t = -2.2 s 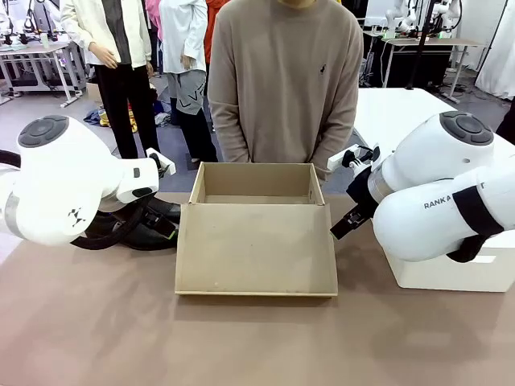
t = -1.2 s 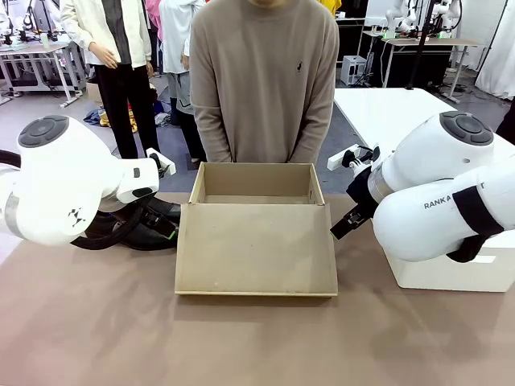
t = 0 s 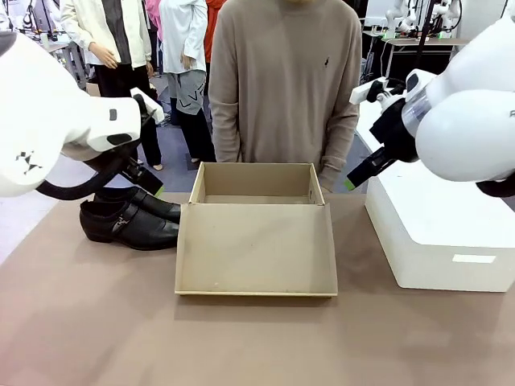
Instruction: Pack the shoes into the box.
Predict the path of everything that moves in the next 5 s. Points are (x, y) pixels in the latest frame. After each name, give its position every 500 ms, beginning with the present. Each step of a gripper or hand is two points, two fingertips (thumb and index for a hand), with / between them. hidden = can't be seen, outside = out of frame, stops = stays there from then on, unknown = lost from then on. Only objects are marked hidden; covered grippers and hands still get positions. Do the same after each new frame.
white tissue paper sheet: (444, 203) (444, 203) (444, 203) (444, 203) (444, 203) (452, 175) (410, 80) (307, 123) (264, 172) (260, 197) (256, 183)
hand on the left: outside outside outside outside outside (288, 164)/(291, 177) (356, 113)/(369, 156) (244, 114)/(251, 135) (204, 135)/(200, 150) (262, 122)/(251, 152) (265, 88)/(262, 98)
hand on the right: (320, 197)/(324, 205) (344, 195)/(349, 203) (346, 197)/(352, 205) (402, 179)/(414, 182) (461, 198)/(470, 194) (453, 123)/(465, 129) outside (292, 101)/(282, 105) (297, 143)/(293, 154) (299, 140)/(293, 148) (293, 150)/(287, 162)
robot's left gripper: (159, 193)/(130, 173) (158, 176)/(135, 150) (154, 172)/(143, 145) (150, 175)/(140, 150) (150, 173)/(140, 148) (131, 175)/(126, 148) (103, 168)/(110, 142) (96, 160)/(109, 137) (98, 160)/(110, 136) (97, 162)/(109, 139) (103, 160)/(112, 141)
robot's right gripper: (373, 168)/(346, 185) (374, 148)/(352, 167) (376, 137)/(364, 157) (373, 139)/(366, 159) stops

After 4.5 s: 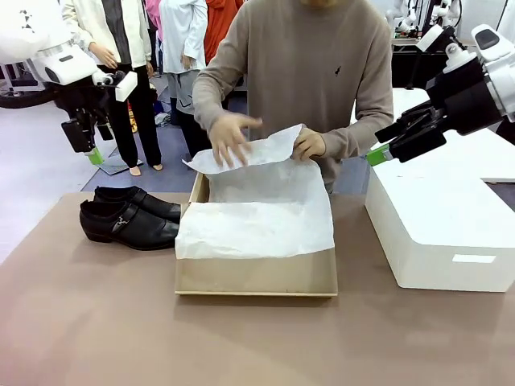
white tissue paper sheet: (260, 197) (256, 183) (258, 194) (260, 208) (259, 225) (259, 225) (258, 221) (259, 226) stops
hand on the left: (262, 122)/(251, 152) (265, 88)/(262, 98) (268, 127)/(265, 140) (269, 168)/(263, 192) (277, 219)/(270, 252) (267, 223)/(260, 252) (242, 210)/(245, 232) (250, 201)/(249, 240) (277, 228)/(270, 264) (282, 242)/(270, 276) (251, 189)/(247, 207)
hand on the right: (299, 140)/(293, 148) (293, 150)/(287, 162) (295, 164)/(294, 176) (295, 159)/(303, 168) (290, 163)/(290, 176) (283, 164)/(281, 175) (279, 169)/(281, 183) (227, 183)/(231, 203) (233, 191)/(241, 210) (257, 176)/(271, 202) (255, 172)/(256, 189)
robot's left gripper: (97, 162)/(109, 139) (103, 160)/(112, 141) (107, 169)/(116, 150) (107, 172)/(117, 154) (108, 173)/(118, 155) (114, 181)/(123, 164) (117, 180)/(126, 162) (118, 183)/(128, 166) (119, 186)/(129, 171) (118, 189)/(128, 176) (118, 190)/(128, 177)

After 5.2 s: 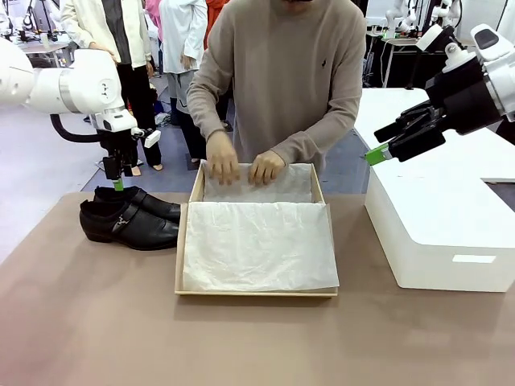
black leather shoe: (139, 207) (139, 207) (139, 207) (139, 207) (139, 207) (139, 207) (139, 207) (138, 207) (137, 206) (126, 189) (112, 168)
hand on the left: (238, 167)/(237, 180) (258, 141)/(257, 152) (278, 114)/(276, 124) (253, 140)/(249, 150) outside outside outside outside outside outside outside
hand on the right: (253, 170)/(250, 183) (284, 176)/(284, 186) (315, 182)/(318, 189) outside outside outside outside outside outside outside outside
robot's left gripper: (119, 190)/(129, 177) (119, 190)/(130, 177) (121, 193)/(131, 180) (121, 196)/(132, 184) (122, 200)/(133, 189) (124, 203)/(134, 192) (125, 210)/(131, 204) (127, 206)/(129, 205) (127, 205)/(128, 204) (113, 191)/(113, 190) (97, 168)/(98, 167)

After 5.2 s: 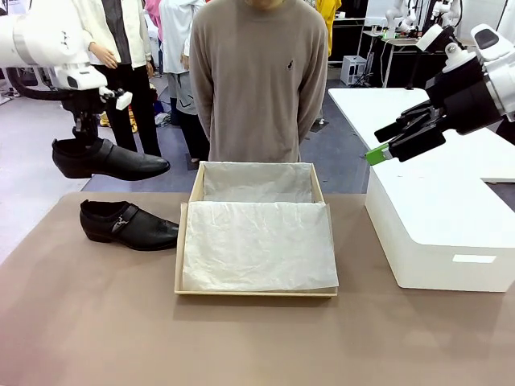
black leather shoe: (107, 160) (122, 146) (127, 148) (126, 149) (146, 142) (180, 142) (201, 142) (206, 142) (212, 144) (225, 151) (239, 158)
robot's left gripper: (93, 156)/(93, 155) (106, 142)/(107, 141) (111, 145)/(112, 144) (111, 145)/(111, 144) (127, 138)/(128, 137) (164, 140)/(165, 139) (191, 137)/(191, 136) (192, 139)/(192, 138) (192, 139)/(192, 138) (207, 143)/(208, 142) (221, 153)/(221, 152)

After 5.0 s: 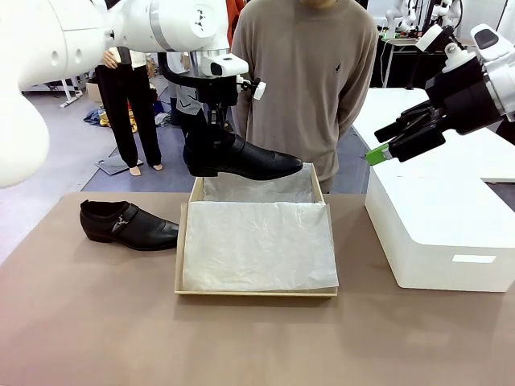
black leather shoe: (239, 158) (247, 165) (249, 174) (249, 181) (252, 186) (250, 188) (249, 190) (249, 199) (248, 206) stops
robot's left gripper: (221, 153)/(221, 152) (230, 159)/(231, 159) (233, 167)/(233, 166) (232, 176)/(232, 175) (236, 181)/(237, 180) (235, 184)/(235, 183) (234, 186)/(234, 185) (232, 186)/(232, 181) (226, 175)/(227, 165) (219, 155)/(220, 145) (223, 162)/(225, 151)

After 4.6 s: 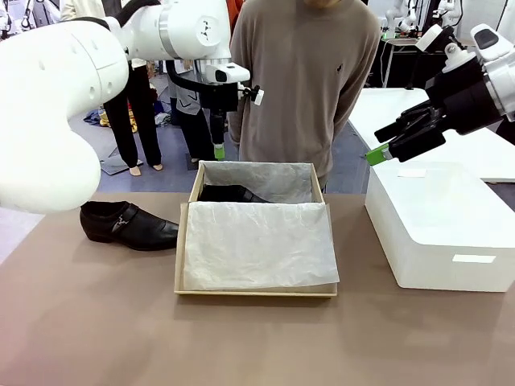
black leather shoe: (248, 206) (248, 206) (248, 206) (248, 206) (248, 206) (251, 196) (256, 188) (255, 192) stops
hand on the left: outside outside outside (230, 152)/(227, 162) (228, 181)/(224, 193) (229, 174)/(229, 186) (226, 156)/(228, 163) (209, 134)/(210, 141) (215, 148)/(217, 158) (220, 163)/(225, 175) (224, 171)/(229, 185)
hand on the right: outside (322, 188)/(328, 195) (319, 183)/(324, 192) (294, 142)/(299, 150) (269, 186)/(270, 197) (266, 190)/(269, 206) (274, 185)/(271, 198) (273, 184)/(270, 197) (284, 173)/(280, 186) (295, 163)/(290, 175) (302, 156)/(296, 169)
robot's left gripper: (221, 157)/(222, 147) (223, 161)/(225, 151) (222, 160)/(224, 149) (179, 136)/(189, 127) (147, 118)/(153, 105) (128, 137)/(136, 122) (128, 140)/(139, 125) (128, 139)/(139, 124) (110, 141)/(118, 123) (102, 170)/(114, 150) (108, 187)/(121, 167)

